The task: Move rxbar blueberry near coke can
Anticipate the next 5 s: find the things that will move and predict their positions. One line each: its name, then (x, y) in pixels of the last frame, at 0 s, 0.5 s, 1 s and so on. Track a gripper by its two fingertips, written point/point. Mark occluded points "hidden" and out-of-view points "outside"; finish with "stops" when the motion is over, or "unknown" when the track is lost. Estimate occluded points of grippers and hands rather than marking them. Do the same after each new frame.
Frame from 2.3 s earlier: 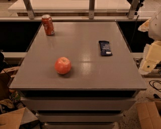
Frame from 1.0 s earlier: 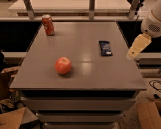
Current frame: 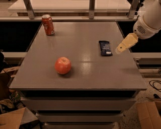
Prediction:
blue snack bar: (105, 48) (105, 48) (106, 48) (106, 48) (105, 48) (105, 48) (105, 48) (103, 47) (102, 46) (103, 44) (106, 37)
robot gripper: (117, 52)/(142, 38) (110, 47)/(137, 36) (98, 40)/(132, 33) (93, 43)/(126, 38) (87, 45)/(120, 43) (84, 48)/(116, 48) (87, 50)/(116, 50) (93, 49)/(109, 50) (96, 49)/(107, 49) (97, 47)/(108, 47) (99, 40)/(111, 40)

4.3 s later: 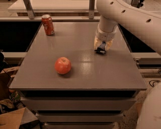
blue snack bar: (102, 46) (105, 40) (107, 33) (102, 30) (96, 27) (86, 25) (79, 26) (74, 27) (69, 27) (65, 28) (63, 27)
robot gripper: (96, 49)/(107, 49) (98, 42)/(110, 42) (101, 35)/(113, 35) (95, 32)/(107, 32) (90, 29)/(102, 29) (80, 27)/(92, 27) (74, 28)/(85, 27) (68, 29)/(79, 29) (63, 30)/(74, 30) (59, 30)/(70, 30) (58, 30)/(68, 30)

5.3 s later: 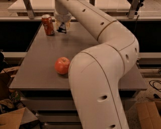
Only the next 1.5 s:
blue snack bar: (62, 27) (62, 30) (62, 34) (62, 36)
robot gripper: (57, 29)/(67, 29) (53, 27)/(71, 27) (49, 25)/(75, 25) (46, 24)/(78, 24)

